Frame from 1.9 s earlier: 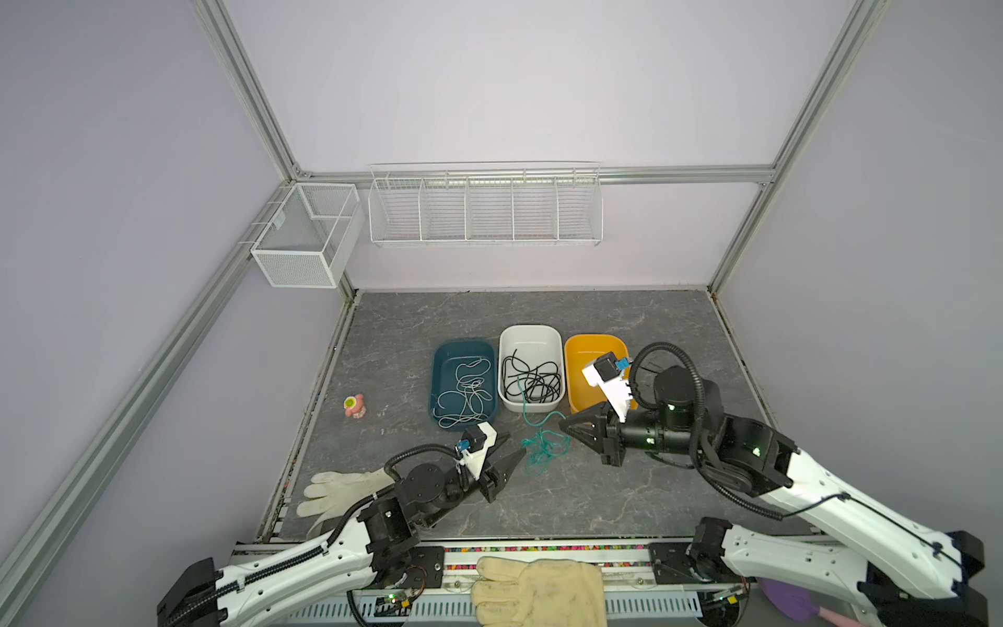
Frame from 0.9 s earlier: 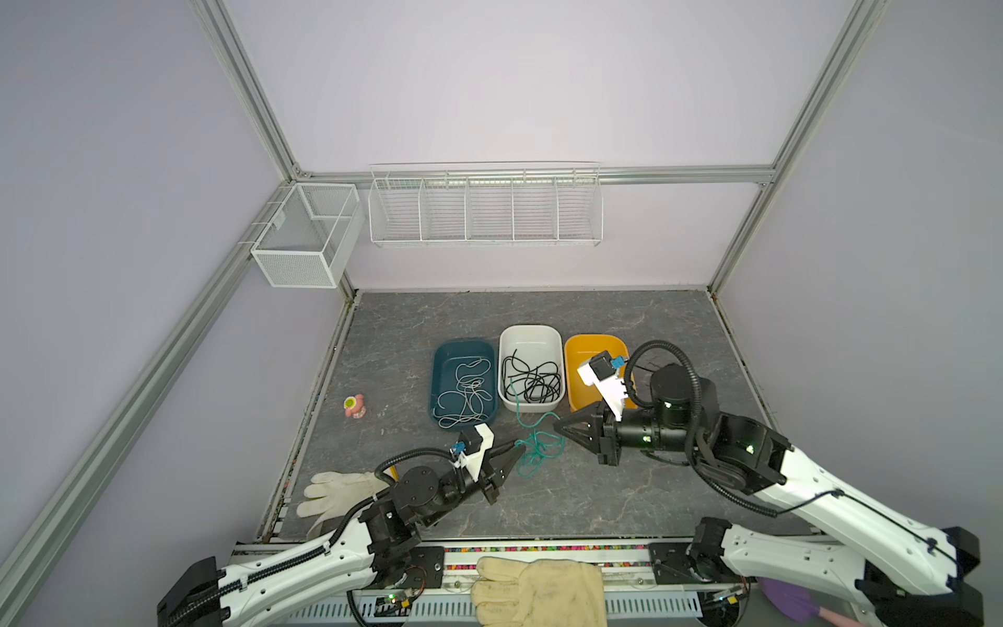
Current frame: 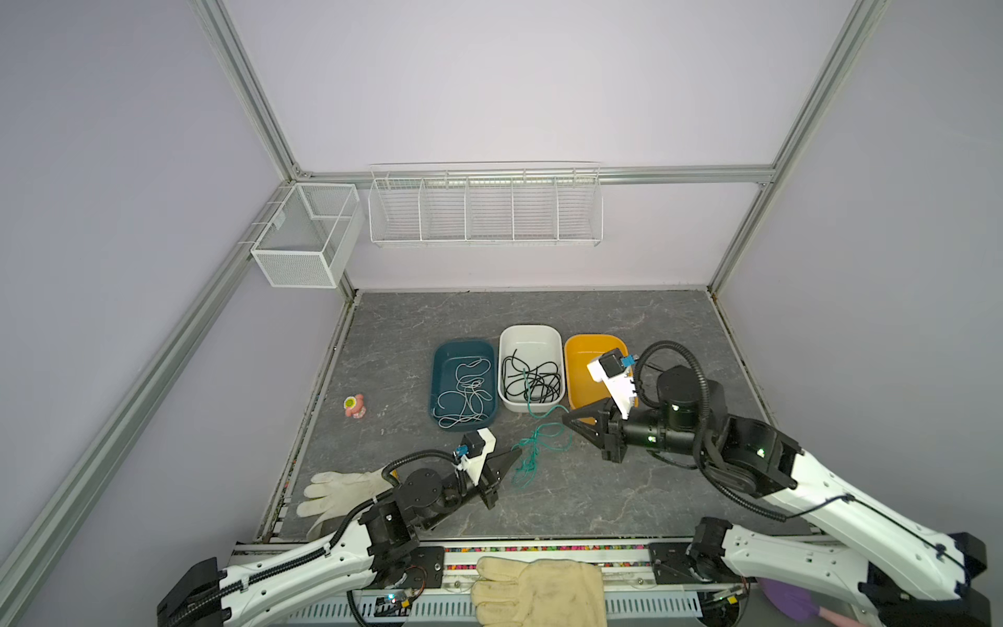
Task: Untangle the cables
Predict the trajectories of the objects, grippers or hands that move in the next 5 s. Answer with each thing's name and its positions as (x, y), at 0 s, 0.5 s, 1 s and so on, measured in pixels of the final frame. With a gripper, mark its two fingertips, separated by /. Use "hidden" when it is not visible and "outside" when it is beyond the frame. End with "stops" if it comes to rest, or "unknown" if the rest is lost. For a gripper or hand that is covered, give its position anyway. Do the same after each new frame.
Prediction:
green cable: (542, 426) (567, 423) (605, 389) (630, 393) (641, 401) (622, 389) (610, 377) (600, 382) (601, 387) stops
green cable: (530, 455) (523, 464) (570, 453) (567, 473) (552, 459) stops
green cable: (531, 442) (533, 445) (514, 429) (514, 420) (519, 419) (519, 419) (519, 419) (519, 419) (521, 420) (523, 421) (528, 413)
robot's left gripper: (518, 449)/(519, 450) (505, 452)/(506, 453) (496, 452)/(497, 453) (485, 454)/(486, 454) (481, 447)/(482, 448) (482, 448)/(484, 448) (483, 448)/(485, 448) (483, 447)/(485, 448) (484, 449)/(485, 450) (484, 451)/(486, 452) (491, 433)/(492, 434)
robot's right gripper: (563, 419)/(564, 418) (591, 410)/(592, 409) (630, 390)/(632, 390) (656, 397)/(658, 396) (663, 407)/(665, 406) (640, 391)/(642, 390) (626, 371)/(628, 371) (611, 374)/(612, 374) (603, 377)/(609, 378) (603, 366)/(626, 370) (628, 385)/(661, 387)

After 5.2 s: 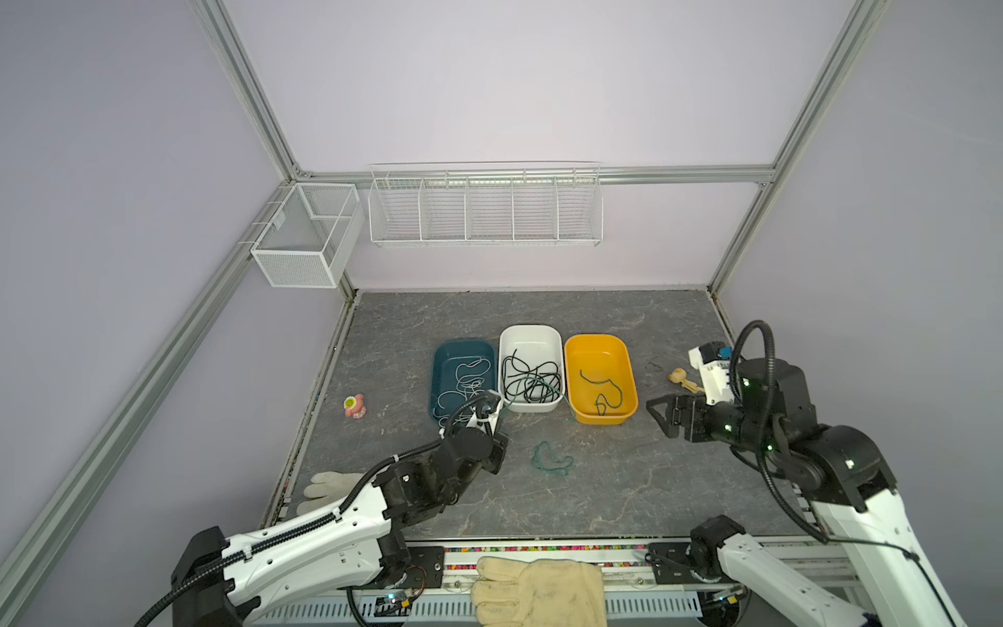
green cable: (531, 408) (592, 375) (604, 379) (611, 383) (610, 387) (609, 391) (607, 392) (607, 392) (606, 391) stops
robot's left gripper: (499, 420)/(500, 420) (533, 382)/(534, 383) (573, 356)/(574, 358) (571, 350)/(572, 351) (573, 360)/(574, 361) (583, 363)/(583, 365) (586, 372)/(586, 374) (586, 369)/(587, 373) (586, 361)/(590, 380) (590, 324)/(601, 363) (560, 303)/(584, 344)
robot's right gripper: (648, 405)/(683, 404) (665, 422)/(702, 418) (674, 432)/(711, 428) (682, 436)/(720, 432) (681, 437)/(719, 434) (680, 437)/(718, 433) (680, 437)/(718, 433) (681, 437)/(718, 433) (680, 436)/(718, 433) (682, 436)/(720, 433) (672, 434)/(709, 430)

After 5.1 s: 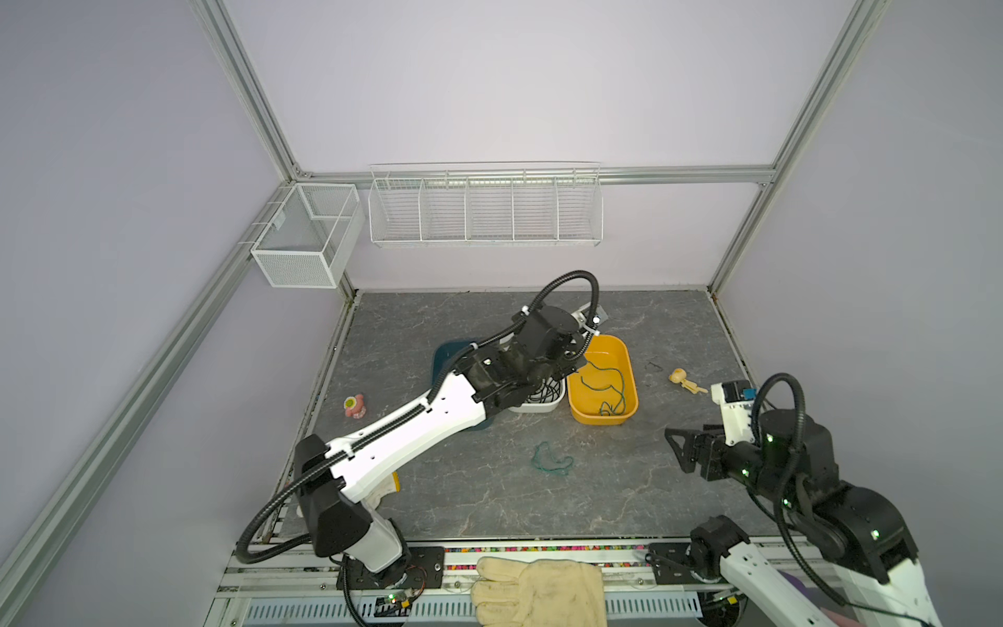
green cable: (552, 459) (552, 459) (552, 459) (552, 459) (553, 457) (554, 455) hidden (603, 373) (601, 378) (599, 383) (597, 388)
robot's left gripper: (543, 305)/(572, 345) (460, 353)/(506, 378) (421, 394)/(470, 407) (423, 400)/(471, 412) (426, 401)/(472, 414) (426, 401)/(472, 414) (427, 402)/(473, 416) (434, 404)/(479, 420) stops
robot's right gripper: (665, 431)/(702, 428) (608, 439)/(640, 427) (554, 458)/(579, 441) (545, 454)/(561, 443) (547, 450)/(554, 446) (548, 449)/(550, 448) (570, 404)/(571, 403) (612, 359)/(614, 359) (607, 369)/(609, 369) (604, 371)/(606, 372) (599, 356)/(615, 359)

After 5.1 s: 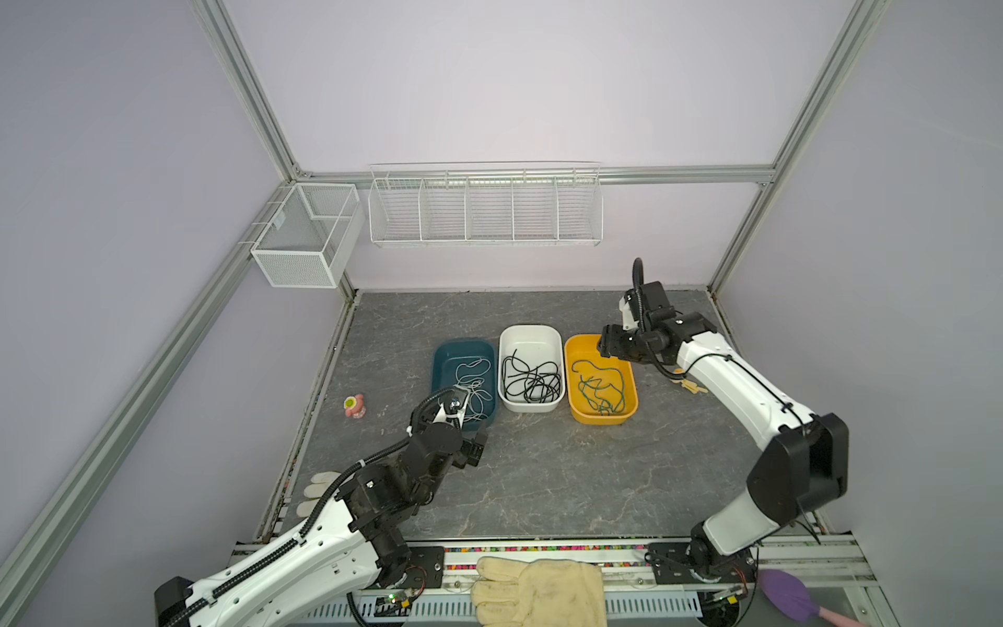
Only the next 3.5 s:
robot's left gripper: (438, 405)/(482, 422) (433, 404)/(478, 418) (412, 397)/(460, 401) (391, 382)/(436, 375) (373, 380)/(415, 372) stops
robot's right gripper: (598, 345)/(623, 350) (620, 331)/(654, 336) (655, 360)/(693, 366) (668, 384)/(709, 393) (671, 376)/(713, 383) (675, 379)/(715, 388) (663, 376)/(700, 381) (658, 374)/(692, 376)

